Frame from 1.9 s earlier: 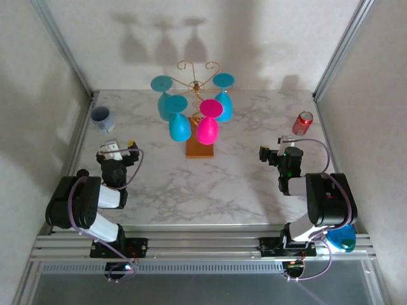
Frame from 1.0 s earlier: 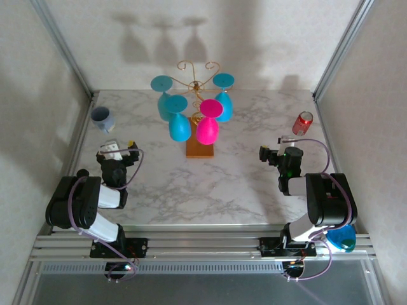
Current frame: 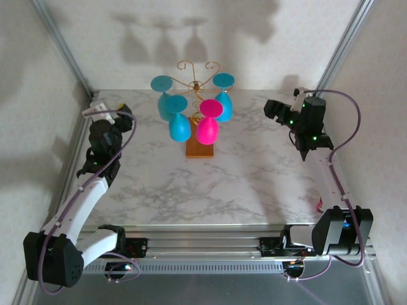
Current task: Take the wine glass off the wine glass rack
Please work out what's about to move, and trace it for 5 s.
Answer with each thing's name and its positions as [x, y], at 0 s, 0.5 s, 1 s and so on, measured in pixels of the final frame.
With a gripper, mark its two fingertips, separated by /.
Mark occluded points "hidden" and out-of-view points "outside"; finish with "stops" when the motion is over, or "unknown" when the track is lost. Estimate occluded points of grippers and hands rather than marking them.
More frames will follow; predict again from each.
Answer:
blue plastic wine glass: [223, 99] [223, 99] [223, 99] [223, 99] [223, 99] [223, 99] [223, 99] [223, 98] [225, 91] [220, 90] [220, 91]
robot's left gripper: [106, 111]/[121, 105] [117, 91]/[132, 86] [129, 82]/[143, 78] [138, 85]/[152, 82] stops
robot's right gripper: [269, 104]/[285, 109] [252, 85]/[265, 92] [234, 73]/[245, 80] [230, 70]/[237, 76] [230, 73]/[235, 77] [230, 77]/[233, 80] [229, 76]/[232, 79] [229, 77]/[231, 79] [230, 76]/[230, 76] [227, 73]/[227, 73] [227, 72]/[227, 72]

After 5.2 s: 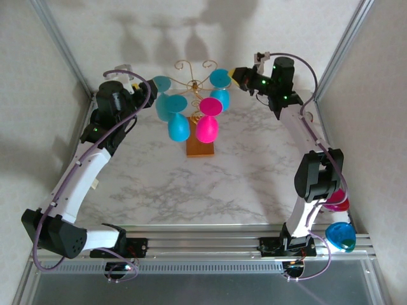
blue plastic wine glass: [219, 91] [223, 93] [227, 94] [226, 94] [221, 92] [218, 87] [217, 85] [224, 84] [236, 91] [248, 102] [249, 128]
robot's left gripper: [138, 85]/[151, 82] [138, 85]/[152, 82] [139, 85]/[152, 82] [139, 85]/[152, 82] [139, 85]/[153, 82] [139, 86]/[153, 83] [139, 86]/[153, 83] [139, 85]/[153, 82] [141, 86]/[154, 83] [134, 95]/[147, 92] [138, 118]/[151, 115]
robot's right gripper: [229, 75]/[229, 75] [235, 75]/[235, 75] [236, 76]/[236, 76] [234, 79]/[234, 79] [230, 75]/[230, 75] [227, 72]/[227, 72] [225, 69]/[225, 69] [232, 66]/[232, 66] [253, 73]/[253, 73] [258, 85]/[258, 85] [258, 115]/[258, 115]

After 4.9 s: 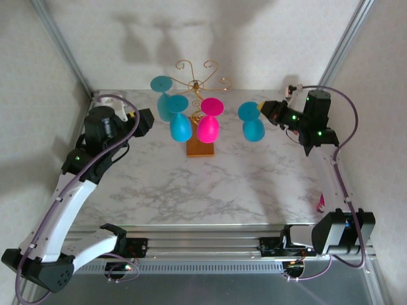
blue plastic wine glass: [252, 123] [236, 151] [228, 162] [224, 161] [219, 160] [216, 166] [219, 167] [221, 152] stops
robot's left gripper: [136, 113]/[149, 111] [154, 142]/[164, 141] [167, 163]/[176, 162] [174, 168]/[183, 167] [184, 173]/[193, 171] [189, 169]/[197, 170] [190, 171]/[199, 172] [188, 176]/[196, 173] [192, 177]/[199, 171] [195, 173]/[200, 166] [199, 177]/[204, 171]
robot's right gripper: [258, 107]/[258, 107] [238, 146]/[238, 146] [223, 167]/[223, 167] [214, 174]/[214, 174] [209, 175]/[209, 175] [207, 179]/[207, 179] [209, 184]/[209, 184] [208, 179]/[208, 179] [207, 178]/[207, 178] [206, 181]/[206, 181] [206, 181]/[206, 181]

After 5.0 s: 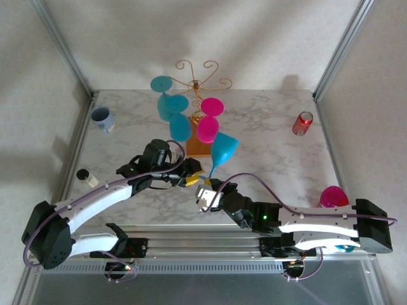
blue plastic wine glass: [220, 154] [221, 154] [224, 154] [228, 159] [228, 160] [228, 162] [224, 165] [222, 165] [219, 165] [226, 162] [229, 159]
robot's left gripper: [199, 177]/[204, 171] [202, 177]/[205, 172] [205, 175]/[206, 173] [207, 174]/[207, 174] [205, 176]/[205, 176] [206, 173]/[206, 173] [202, 176]/[202, 176] [202, 173]/[202, 173] [201, 174]/[201, 174] [199, 176]/[202, 172] [187, 176]/[191, 173]
robot's right gripper: [206, 181]/[206, 181] [206, 180]/[206, 180] [206, 181]/[206, 181] [205, 185]/[208, 179] [216, 176]/[225, 166] [223, 172]/[236, 159] [222, 166]/[234, 158] [216, 169]/[222, 165] [218, 166]/[218, 166] [223, 165]/[223, 165] [224, 163]/[224, 163]

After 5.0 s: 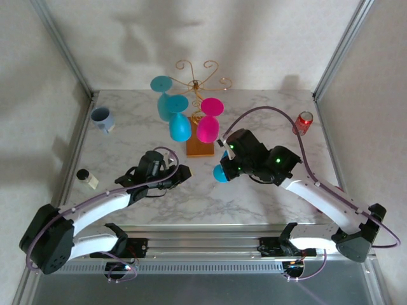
blue plastic wine glass: [229, 159] [227, 161] [226, 166] [226, 167] stops
robot's left gripper: [187, 176]/[191, 173] [181, 177]/[186, 174] [180, 177]/[185, 174] [180, 177]/[185, 174] [181, 177]/[186, 174] [180, 177]/[185, 174] [180, 177]/[185, 174] [182, 169]/[187, 167] [182, 153]/[188, 150] [185, 141]/[191, 138] [188, 136]/[193, 133]
robot's right gripper: [224, 163]/[224, 163] [220, 165]/[220, 165] [218, 168]/[218, 168] [218, 169]/[218, 169] [217, 169]/[217, 169] [214, 171]/[220, 167] [216, 169]/[226, 163] [221, 151]/[233, 146] [226, 130]/[237, 130] [220, 112]/[229, 115] [220, 105]/[226, 108]

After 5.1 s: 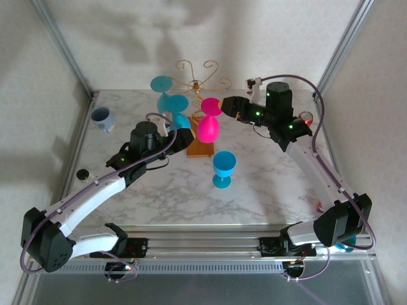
pink plastic wine glass: [209, 121] [209, 121] [211, 120] [211, 116] [211, 113] [212, 111] [212, 111] [213, 111] [212, 110] [209, 109] [207, 109]
robot's right gripper: [219, 105]/[225, 108] [218, 108]/[223, 110] [218, 106]/[219, 107] [217, 106]/[217, 106] [216, 103]/[216, 103] [219, 98]/[219, 98] [221, 96]/[221, 96] [222, 100]/[222, 100] [219, 101]/[219, 101] [214, 102]/[214, 102] [212, 97]/[212, 97]

